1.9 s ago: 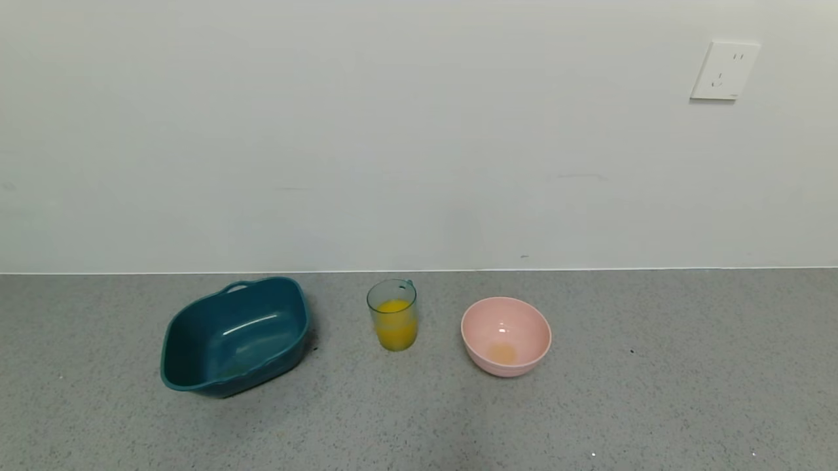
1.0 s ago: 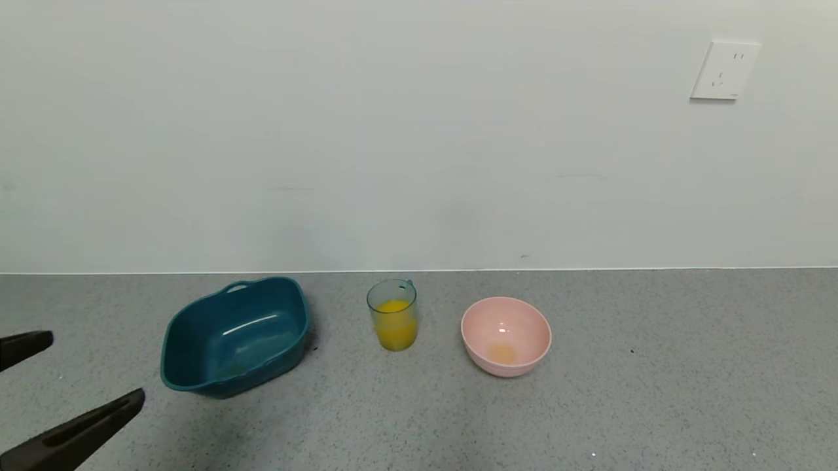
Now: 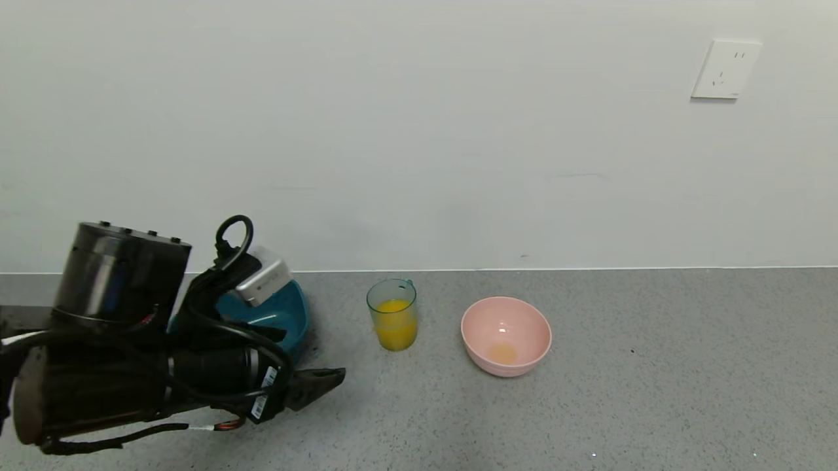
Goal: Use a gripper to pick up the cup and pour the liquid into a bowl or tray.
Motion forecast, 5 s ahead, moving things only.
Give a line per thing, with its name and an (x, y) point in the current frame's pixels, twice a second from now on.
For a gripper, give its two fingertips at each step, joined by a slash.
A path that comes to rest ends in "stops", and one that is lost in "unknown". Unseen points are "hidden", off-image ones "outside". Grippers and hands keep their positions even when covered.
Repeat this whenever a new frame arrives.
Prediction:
robot's left gripper: (279, 333)/(338, 368) (323, 351)/(380, 379) (349, 350)/(404, 368) (359, 344)/(412, 355) (362, 335)/(415, 343) (367, 329)/(418, 334) (367, 323)/(417, 326) (370, 318)/(420, 321) stops

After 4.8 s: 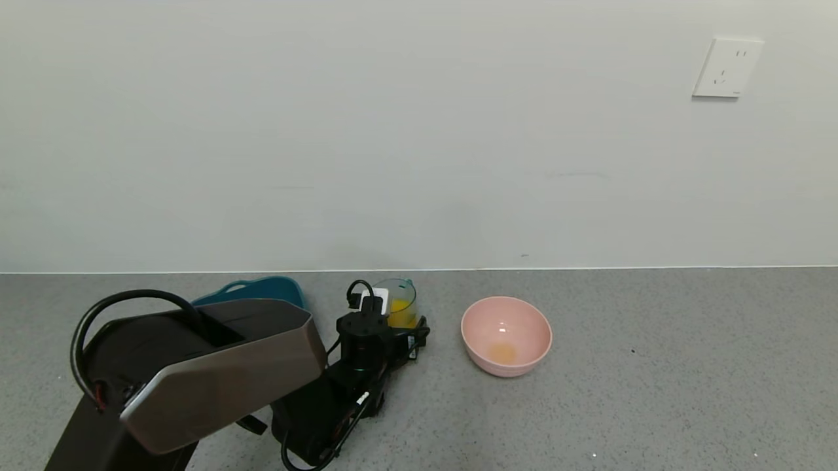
translucent teal cup: (394, 315) (394, 315) (393, 314) (394, 315) (393, 303) (375, 268) (323, 232) (260, 221) (202, 234) (154, 252) (144, 264)
robot's left gripper: (370, 317)/(419, 318) (370, 317)/(419, 317) (377, 317)/(414, 318) (377, 318)/(413, 319) (375, 307)/(413, 309) (358, 272)/(399, 274) (303, 239)/(350, 238) (235, 229)/(285, 226) (184, 244)/(236, 240) (135, 267)/(188, 261) (118, 272)/(173, 272)

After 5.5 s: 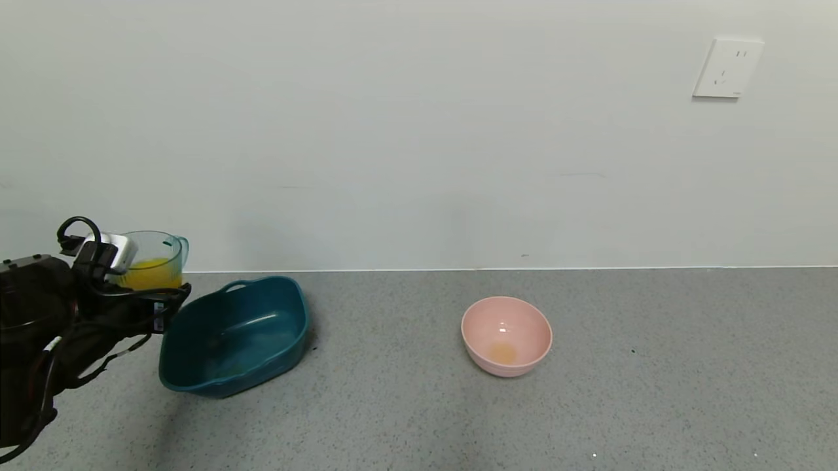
translucent teal cup: (151, 272) (155, 273) (164, 278) (169, 279) (171, 281) (173, 283) (173, 283) (170, 280) (165, 280) (160, 276) (157, 273)
robot's left gripper: (127, 280)/(182, 286) (127, 276)/(181, 290) (135, 280)/(187, 297) (138, 280)/(187, 302) (139, 281)/(185, 307) (137, 274)/(178, 305) (139, 269)/(174, 305) (137, 264)/(168, 302) (131, 262)/(159, 302) (126, 253)/(150, 295) (122, 246)/(141, 290)

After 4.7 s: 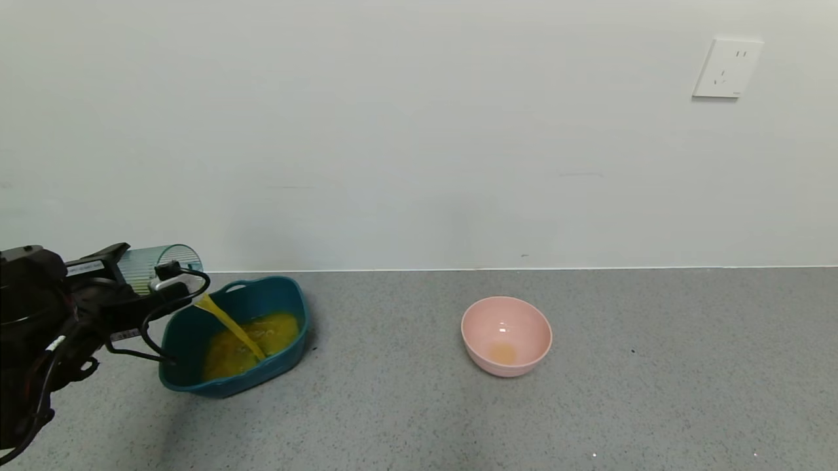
translucent teal cup: (157, 273) (156, 272) (155, 270) (154, 270) (153, 270) (165, 267) (185, 262) (221, 253) (264, 243) (308, 239) (345, 244)
robot's left gripper: (123, 251)/(145, 293) (117, 244)/(135, 288) (121, 242)/(134, 287) (119, 241)/(131, 286) (119, 242)/(131, 287) (116, 243)/(130, 288) (139, 238)/(165, 280) (183, 250)/(218, 288) (228, 235)/(266, 271) (278, 229)/(318, 261) (325, 248)/(368, 269)

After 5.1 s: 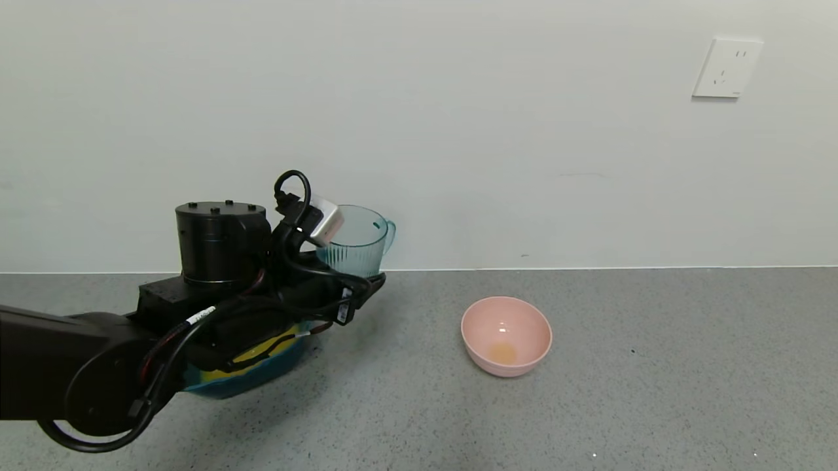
translucent teal cup: (354, 246) (365, 252) (372, 270) (379, 288) (384, 291) (389, 298) (389, 303) (389, 305) stops
robot's left gripper: (332, 254)/(375, 274) (350, 259)/(392, 274) (361, 285)/(399, 296) (361, 293)/(400, 299) (366, 294)/(404, 296) (369, 300)/(406, 299) (371, 306)/(407, 304) (372, 309)/(408, 308) (373, 313)/(409, 311) stops

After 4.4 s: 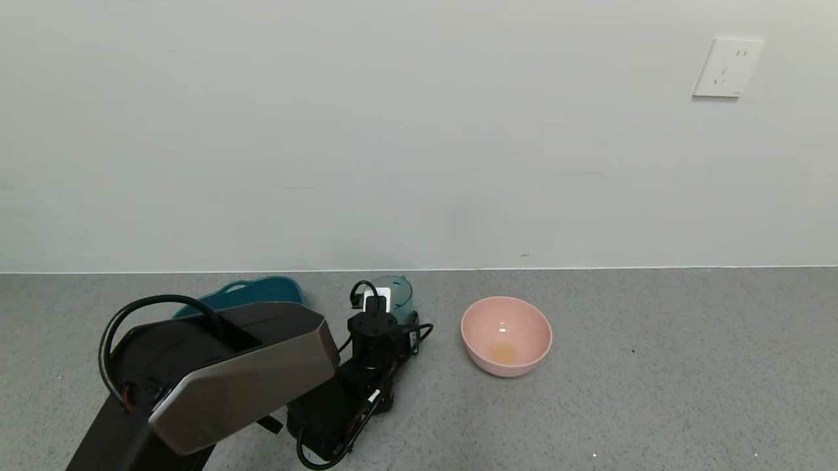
robot's left gripper: (371, 315)/(411, 313) (367, 315)/(413, 313) (362, 315)/(412, 315) (350, 292)/(408, 295) (314, 256)/(386, 268) (177, 246)/(270, 271) outside/(14, 293) outside outside outside outside

